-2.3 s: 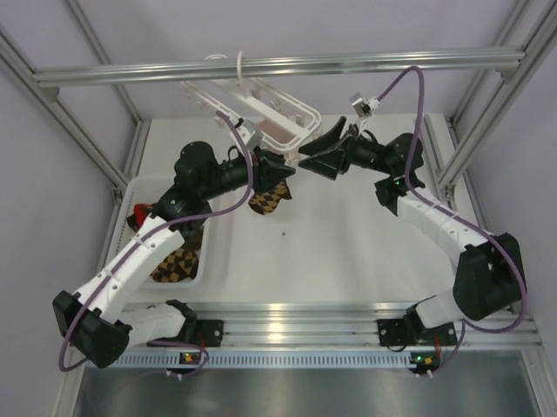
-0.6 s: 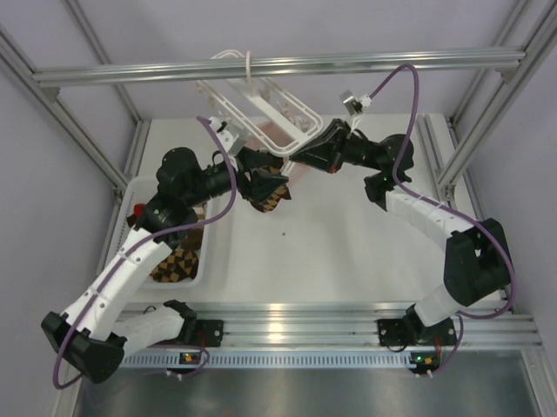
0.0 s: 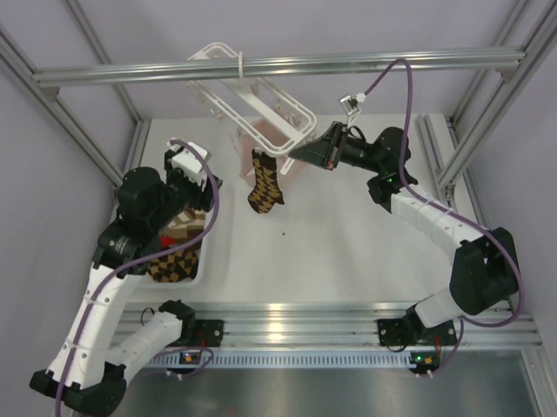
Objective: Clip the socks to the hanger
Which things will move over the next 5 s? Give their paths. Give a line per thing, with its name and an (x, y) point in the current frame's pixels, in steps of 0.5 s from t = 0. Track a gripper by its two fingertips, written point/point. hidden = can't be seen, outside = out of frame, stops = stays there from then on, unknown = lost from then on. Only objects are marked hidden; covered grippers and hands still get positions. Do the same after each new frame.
brown argyle sock: (176, 262) (176, 262) (176, 262) (175, 263) (172, 259) (171, 242) (162, 216) (154, 206) stops
robot's left gripper: (200, 167)/(222, 181) (194, 225)/(202, 242) (161, 244)/(170, 257) (181, 250)/(187, 265) (181, 255)/(181, 255) (172, 218)/(172, 218) (160, 192)/(160, 192) (135, 174)/(141, 174) (143, 181)/(152, 198) (178, 232)/(174, 253) (181, 231)/(174, 251)

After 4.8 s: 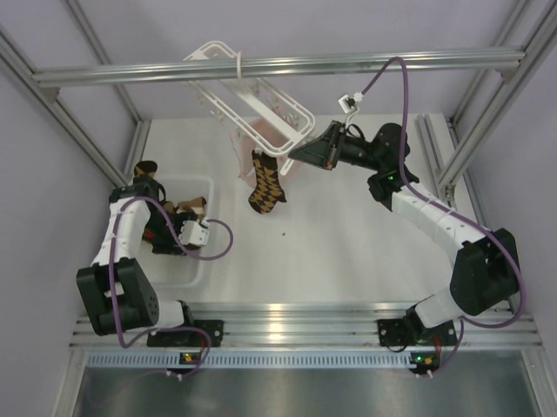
white clip hanger: (249, 99) (249, 99) (249, 99) (249, 99) (249, 99) (249, 99) (247, 98) (241, 95) (233, 96) stops
brown argyle sock: (152, 204) (152, 204) (152, 204) (155, 210) (162, 224) (164, 226) (176, 220) (206, 214) (245, 221) (272, 215) (271, 205)
pale pink sock: (268, 151) (268, 151) (268, 151) (268, 151) (268, 151) (268, 151) (267, 150) (263, 145) (260, 142) stops
brown striped sock: (190, 222) (190, 222) (190, 222) (189, 223) (187, 223) (186, 226) (183, 232) (179, 239) (177, 232) stops
robot's left gripper: (183, 234)/(177, 254) (175, 229)/(169, 249) (175, 232)/(173, 239) (177, 224)/(177, 224) (180, 237)/(180, 237) (184, 241)/(184, 241) (191, 207)/(191, 207) (214, 191)/(214, 191) (267, 195)/(267, 195) (270, 183)/(270, 183) (270, 176)/(270, 176)
robot's right gripper: (289, 153)/(290, 153) (289, 153)/(290, 153) (290, 153)/(290, 153) (290, 153)/(290, 153) (290, 152)/(290, 152) (290, 152)/(290, 152) (290, 152)/(291, 152) (291, 146)/(291, 146) (291, 143)/(291, 143) stops

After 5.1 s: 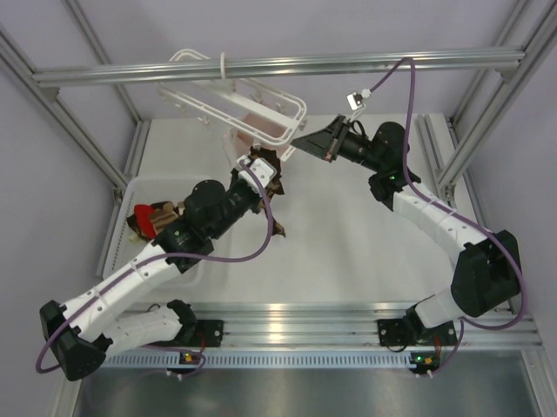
brown argyle sock: (266, 176) (267, 175) (267, 176) (268, 175) (270, 175) (268, 176) (264, 178) (253, 183) (248, 185) (250, 181) (242, 185)
brown argyle sock: (271, 203) (264, 195) (274, 191) (276, 190) (279, 189) (276, 191) (272, 194) (254, 202) (245, 208) (255, 208) (257, 211)
pale pink sock: (259, 142) (259, 142) (260, 141) (260, 140) (260, 141) (260, 142) (259, 143) (259, 148) (258, 154) (266, 147) (268, 148)
robot's left gripper: (272, 174)/(272, 174) (277, 168)/(277, 168) (281, 164)/(281, 164) (285, 161)/(285, 161) (286, 160)/(286, 160) (285, 160)/(285, 160) (277, 166)/(277, 166) (253, 177)/(253, 177) (250, 187)/(250, 187) (240, 181)/(252, 192) (194, 161)/(224, 166)
robot's right gripper: (293, 141)/(294, 141) (293, 141)/(293, 141) (294, 141)/(294, 140) (294, 139)/(295, 139) (292, 141)/(295, 139) (289, 146)/(295, 142) (292, 149)/(302, 142) (311, 145)/(321, 137) (296, 127)/(303, 126) (285, 125)/(286, 125) (286, 128)/(291, 130)

